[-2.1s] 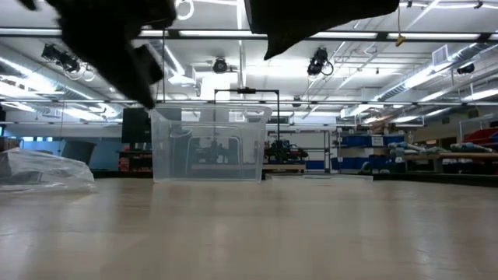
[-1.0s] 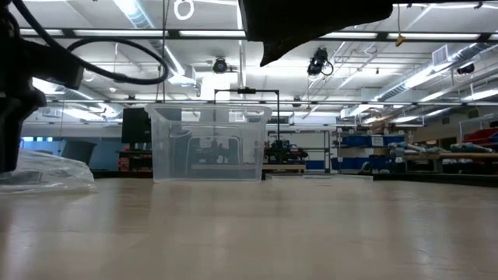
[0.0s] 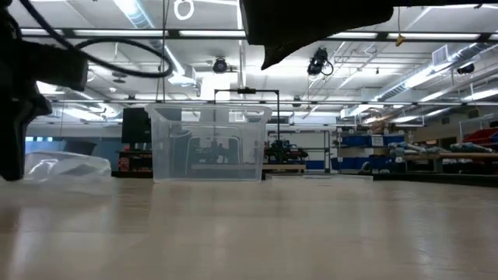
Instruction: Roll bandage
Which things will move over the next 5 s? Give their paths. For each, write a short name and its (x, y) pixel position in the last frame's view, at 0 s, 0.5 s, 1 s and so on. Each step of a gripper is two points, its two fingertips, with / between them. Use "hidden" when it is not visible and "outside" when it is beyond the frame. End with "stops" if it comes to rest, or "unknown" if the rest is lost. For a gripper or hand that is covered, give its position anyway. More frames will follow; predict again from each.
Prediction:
clear plastic zip bag: (45, 169) (72, 171) (75, 175) (83, 173) (91, 171) (118, 164) (203, 141) (218, 142) stops
black bandage roll: (317, 9) (317, 9) (317, 9) (319, 28) (320, 46) (315, 57) (293, 58) (305, 129) (343, 151) (382, 173) (396, 182)
robot's left gripper: (16, 178)/(16, 178) (60, 161)/(58, 159) (57, 201)/(48, 202) (55, 200)/(47, 202) (40, 198)/(40, 198) (102, 149)/(102, 149) (211, 103)/(211, 103) (222, 100)/(222, 100) stops
robot's right gripper: outside outside outside outside (366, 1)/(365, 1) (366, 45)/(366, 45) (324, 41)/(324, 41) (342, 107)/(342, 107) (407, 133)/(394, 137) (450, 176)/(417, 177) outside/(464, 185)

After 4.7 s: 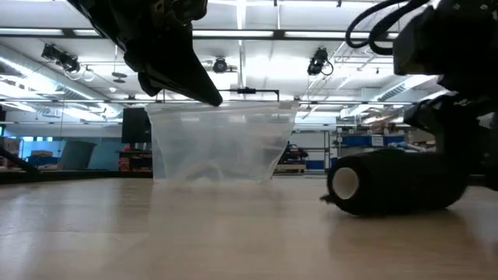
clear plastic zip bag: (221, 142) (223, 141) (224, 140) (226, 138) (228, 138) (229, 137) (231, 136) (235, 134) (243, 132) (252, 130) (245, 127)
robot's left gripper: (220, 102)/(220, 102) (221, 102)/(221, 102) (225, 96)/(225, 96) (226, 95)/(226, 95) (227, 94)/(227, 94) (227, 94)/(227, 94) (226, 94)/(226, 94) (230, 90)/(230, 90) (237, 85)/(237, 85) (247, 82)/(247, 82) (257, 76)/(257, 76)
robot's right gripper: (492, 189)/(449, 191) (425, 145)/(401, 144) (295, 74)/(294, 75) (294, 73)/(292, 74) (282, 54)/(281, 55) (281, 51)/(280, 52) (279, 49)/(279, 50) (260, 19)/(261, 23) (283, 52)/(280, 52) (284, 69)/(280, 67) (286, 90)/(283, 87)

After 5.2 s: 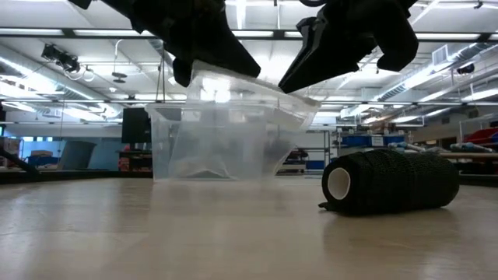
clear plastic zip bag: (238, 125) (228, 162) (224, 177) (224, 177) (224, 177) (224, 177) (224, 177) (225, 177) (232, 174) (247, 168) (302, 152)
robot's left gripper: (259, 73)/(259, 73) (249, 86)/(249, 86) (224, 168)/(223, 165) (233, 172)/(233, 166) (238, 168)/(239, 163) (238, 168)/(240, 162) (237, 184)/(238, 182) (240, 197)/(244, 198) (237, 201)/(237, 202) (260, 173)/(260, 173) (291, 129)/(291, 129)
robot's right gripper: (284, 90)/(282, 88) (287, 94)/(284, 92) (316, 115)/(310, 113) (318, 117)/(313, 115) (319, 117)/(314, 115) (319, 116)/(313, 115) (319, 116)/(313, 114) (318, 114)/(312, 113) (318, 115)/(312, 113) (339, 103)/(331, 102) (344, 80)/(337, 79)

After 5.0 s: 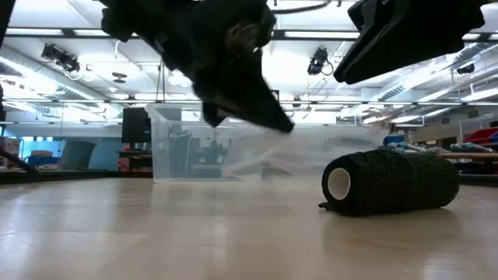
clear plastic zip bag: (302, 152) (324, 142) (316, 141) (308, 140) (308, 140) (305, 140) (305, 140) (305, 141) (303, 145) (303, 148) (307, 157)
robot's left gripper: (291, 129)/(291, 129) (312, 105)/(312, 105) (322, 88)/(322, 88) (320, 91)/(321, 90) (316, 95)/(322, 84) (317, 108)/(323, 95) (315, 114)/(322, 102) (320, 109)/(326, 95) (315, 122)/(322, 110) (316, 117)/(318, 113) (324, 143)/(331, 126)
robot's right gripper: (344, 80)/(337, 79) (336, 107)/(330, 104) (332, 118)/(328, 115) (337, 115)/(337, 115) stops

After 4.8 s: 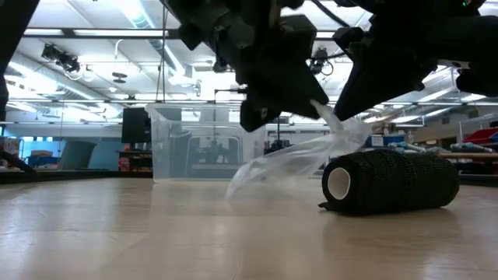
clear plastic zip bag: (303, 157) (313, 157) (319, 122) (323, 126) (318, 120) (307, 100) (310, 94) (321, 107) (316, 112) (309, 98) (302, 98)
robot's left gripper: (321, 119)/(325, 107) (322, 143)/(328, 128) (323, 95)/(327, 80) (328, 86)/(333, 69) (329, 100)/(332, 93) (301, 75)/(301, 75) (298, 64)/(298, 64) (302, 87)/(302, 87) (304, 85)/(304, 85) (311, 75)/(311, 75) (314, 69)/(314, 69)
robot's right gripper: (336, 116)/(336, 116) (337, 113)/(337, 113) (344, 86)/(344, 86) (345, 70)/(345, 70) (341, 65)/(341, 65) (355, 77)/(355, 77) (352, 87)/(346, 83) (323, 21)/(321, 20) (315, 67)/(315, 67) (322, 79)/(322, 79) (313, 79)/(313, 79)

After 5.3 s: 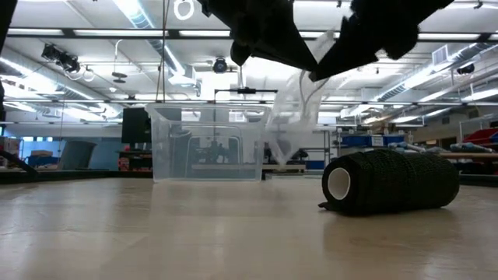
clear plastic zip bag: (297, 101) (301, 110) (293, 95) (305, 111) (299, 111) (284, 101) (290, 106) (304, 118) (312, 126) (310, 125) (307, 123)
robot's left gripper: (314, 68)/(314, 68) (316, 65)/(316, 65) (314, 64)/(314, 64) (313, 61)/(313, 61) (315, 70)/(315, 70) (316, 65)/(316, 65) (319, 60)/(319, 60) (311, 61)/(311, 61) (291, 78)/(291, 78) (294, 75)/(294, 75) (295, 76)/(295, 76)
robot's right gripper: (310, 78)/(311, 78) (320, 98)/(320, 98) (302, 79)/(302, 79) (342, 108)/(342, 108) (313, 84)/(313, 84) (303, 66)/(304, 65) (296, 66)/(296, 66) (320, 103)/(320, 103) (344, 108)/(344, 108) (334, 97)/(334, 96) (330, 83)/(328, 82)

